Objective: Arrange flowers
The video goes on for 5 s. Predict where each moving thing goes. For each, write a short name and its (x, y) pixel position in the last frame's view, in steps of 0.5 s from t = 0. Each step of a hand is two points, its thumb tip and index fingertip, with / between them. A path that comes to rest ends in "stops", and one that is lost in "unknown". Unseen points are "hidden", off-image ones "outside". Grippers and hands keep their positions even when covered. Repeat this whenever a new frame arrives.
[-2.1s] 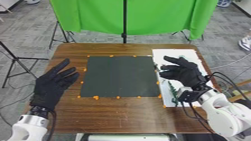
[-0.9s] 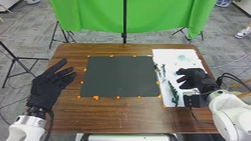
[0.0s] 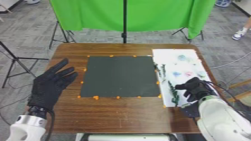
right hand: (176, 87)/(184, 95) (172, 90)/(179, 96) (168, 94)/(173, 97) (168, 91)/(173, 95) (170, 87)/(175, 91) (170, 84)/(175, 88) (166, 83)/(174, 86) (166, 91)/(173, 94) (166, 95)/(170, 98) (169, 93)/(172, 96) (168, 87)/(171, 90)

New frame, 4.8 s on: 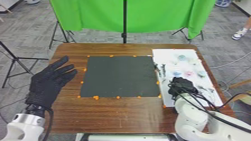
green fern sprig: hidden (171, 86) hidden hidden hidden (106, 84) (102, 85) stops
left hand: (67, 58)/(73, 66) (67, 57)/(73, 65) (76, 43)/(82, 52) (86, 28)/(92, 39) (95, 22)/(100, 33) (97, 24)/(102, 35) (97, 24)/(102, 35) (89, 29)/(94, 40) (75, 37)/(82, 47) (63, 44)/(70, 53) (57, 47)/(64, 56)
right hand: (169, 92)/(173, 95) (166, 81)/(169, 83) (143, 79)/(147, 81) (121, 77)/(124, 79) (106, 78)/(109, 80) (104, 82)/(108, 84) (102, 82)/(107, 85) (103, 75)/(109, 78) (107, 66)/(114, 67) (120, 59)/(129, 61) (172, 64)/(182, 71)

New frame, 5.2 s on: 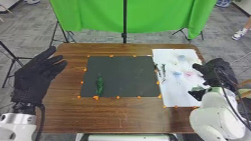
yellow-green branching sprig: (204, 92) (204, 92) (204, 92) (203, 92) (203, 92) (202, 92) (200, 88) (177, 78) (139, 73) (120, 74) (118, 78)
left hand: (54, 48)/(62, 57) (55, 50)/(62, 59) (57, 50)/(64, 59) (58, 51)/(65, 59) (59, 51)/(66, 59) (59, 51)/(66, 59) (59, 51)/(66, 59) (60, 49)/(67, 57) (65, 43)/(72, 52) (71, 34)/(77, 43) (73, 32)/(79, 42)
right hand: (193, 66)/(203, 76) (204, 93)/(214, 99) (206, 102)/(214, 104) (204, 102)/(212, 103) (204, 99)/(209, 101) (204, 98)/(209, 100) (203, 93)/(207, 96) (182, 83)/(185, 86) (145, 76)/(148, 79) (125, 76)/(128, 78) (120, 80)/(124, 82)

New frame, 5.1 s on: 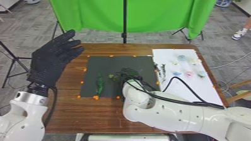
yellow-green branching sprig: (118, 80) (115, 81) (115, 82) (115, 85) stops
dark green forked sprig: (160, 72) (160, 72) (160, 72) (160, 72) (160, 72) (160, 72) (160, 72) (161, 72) (154, 71) (141, 72) (133, 85)
left hand: (73, 32)/(80, 42) (74, 31)/(80, 41) (74, 32)/(80, 42) (67, 38)/(74, 47) (64, 41)/(70, 50) (60, 43)/(67, 53) (56, 46)/(63, 55) (55, 47)/(63, 56) (56, 48)/(63, 56) (57, 48)/(64, 57) (60, 48)/(66, 56)
right hand: (120, 81)/(124, 83) (118, 85)/(122, 87) (116, 85)/(121, 87) (121, 70)/(129, 72) (134, 71)/(140, 73) (146, 72)/(152, 74) (159, 72)/(164, 75) (162, 72)/(165, 75) (154, 71)/(157, 73) (141, 73)/(144, 76) (133, 86)/(137, 89)

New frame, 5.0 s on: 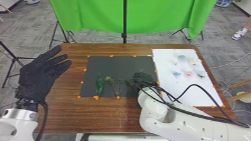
light blue flower: (177, 74) (177, 74) (177, 74) hidden hidden hidden hidden hidden hidden (93, 81) (92, 82)
left hand: (60, 48)/(66, 56) (61, 48)/(67, 56) (61, 48)/(68, 57) (61, 48)/(68, 57) (61, 49)/(68, 57) (61, 49)/(68, 57) (61, 47)/(68, 56) (65, 40)/(72, 49) (75, 31)/(81, 41) (71, 19)/(77, 31) (80, 21)/(85, 32)
right hand: (133, 86)/(137, 89) (132, 86)/(136, 89) (131, 82)/(137, 85) (146, 79)/(153, 81) (162, 76)/(169, 77) (172, 74)/(178, 75) (164, 72)/(169, 74) (128, 68)/(131, 70) (93, 77)/(96, 78) (92, 80)/(96, 81) (92, 80)/(96, 81)

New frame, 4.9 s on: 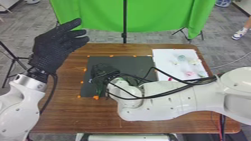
light blue flower: (92, 81) (91, 88) (91, 88) (91, 88) (91, 88) (91, 87) (91, 87) (92, 87) (93, 86) stops
left hand: (80, 21)/(85, 32) (80, 23)/(85, 33) (59, 29)/(66, 40) (51, 44)/(59, 54) (51, 46)/(59, 55) (53, 46)/(60, 56) (55, 47)/(62, 56) (56, 42)/(63, 52) (56, 34)/(64, 45) (57, 26)/(65, 38) (58, 29)/(66, 40)
right hand: (92, 80)/(96, 81) (94, 80)/(98, 81) (96, 71)/(101, 68) (124, 55)/(128, 46) (164, 60)/(169, 54) (173, 66)/(178, 64) (183, 73)/(187, 73) (169, 73)/(173, 74) (139, 67)/(142, 68) (109, 61)/(112, 63) (105, 63)/(109, 65)

